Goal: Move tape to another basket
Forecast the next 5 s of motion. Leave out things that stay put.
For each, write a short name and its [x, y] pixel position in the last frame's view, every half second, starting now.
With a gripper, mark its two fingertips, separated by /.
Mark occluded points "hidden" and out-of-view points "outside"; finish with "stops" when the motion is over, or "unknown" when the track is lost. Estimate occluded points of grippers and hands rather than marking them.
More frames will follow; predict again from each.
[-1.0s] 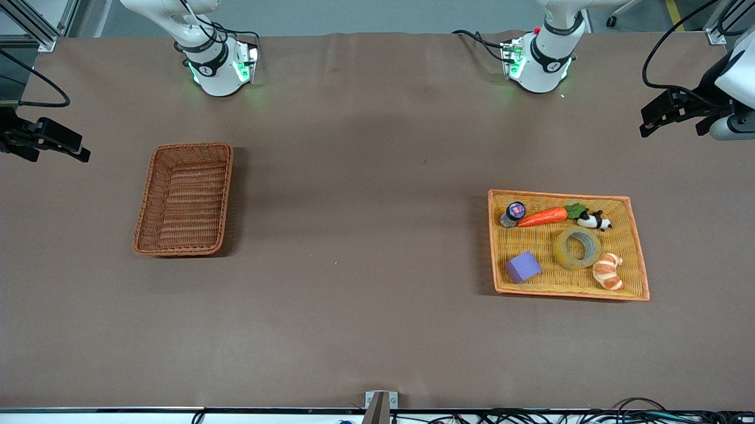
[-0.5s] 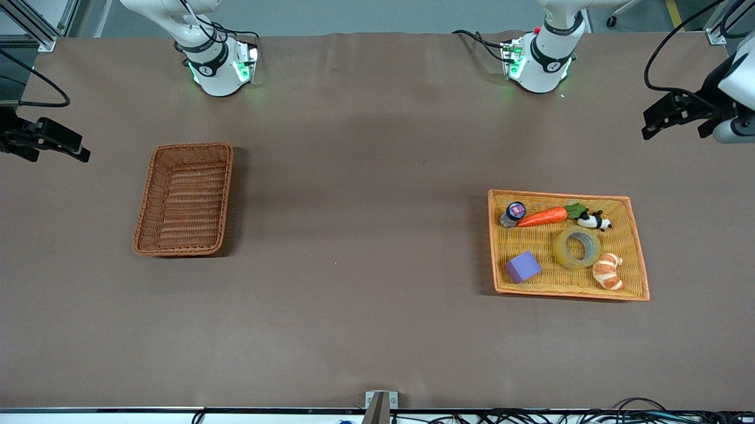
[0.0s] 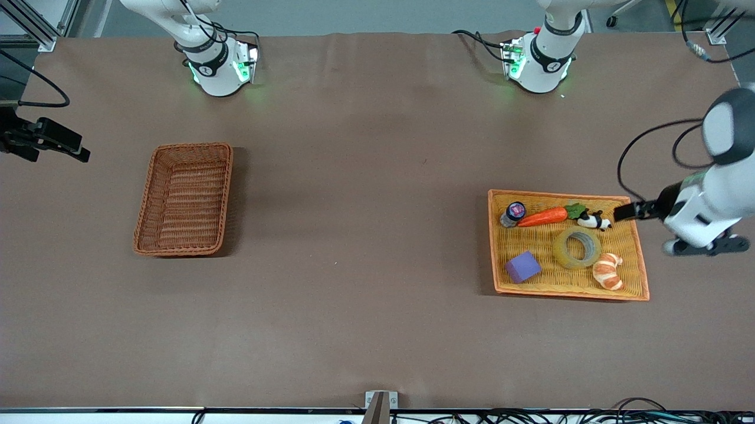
yellowish tape roll: [577, 247] [577, 247] [577, 247] [577, 247] [575, 249] [540, 236] [412, 212] [380, 213] [350, 214] stops
robot's left gripper: [617, 216]/[657, 213] [590, 243]/[625, 240] [581, 248]/[611, 246] [577, 244]/[596, 243] [588, 248]/[595, 247] [561, 235]/[570, 235] [422, 206]/[429, 204] [363, 206]/[370, 204] [358, 217]/[378, 211] [484, 231]/[526, 218] [585, 204]/[635, 195]
robot's right gripper: [39, 157]/[86, 157] [39, 157]/[86, 157] [39, 157]/[86, 157] [39, 157]/[86, 157] [39, 157]/[86, 157] [39, 157]/[86, 157] [39, 157]/[86, 157] [39, 157]/[86, 157] [42, 157]/[89, 157] [185, 191]/[227, 188] [295, 208]/[329, 208]

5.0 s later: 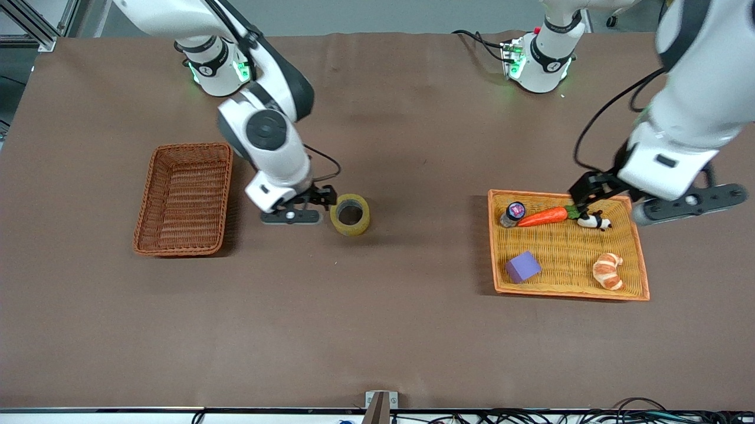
yellowish tape roll: [350, 214] [350, 214] [350, 214] [340, 214] [316, 214] [229, 203] [178, 189] [185, 192] [193, 196] stops
robot's left gripper: [579, 207]/[628, 197] [629, 168]/[679, 164] [638, 149]/[688, 147] [632, 148]/[683, 146] [629, 142]/[680, 141] [629, 140]/[680, 139] [636, 141]/[686, 139] stops
robot's right gripper: [290, 207]/[325, 207] [320, 216]/[351, 214] [321, 217]/[350, 213] [332, 219]/[340, 218] [301, 217]/[309, 218] [181, 204]/[191, 204] [150, 192]/[158, 191] [165, 197]/[173, 196] [170, 201]/[181, 199] [124, 200]/[160, 196] [63, 177]/[107, 177]

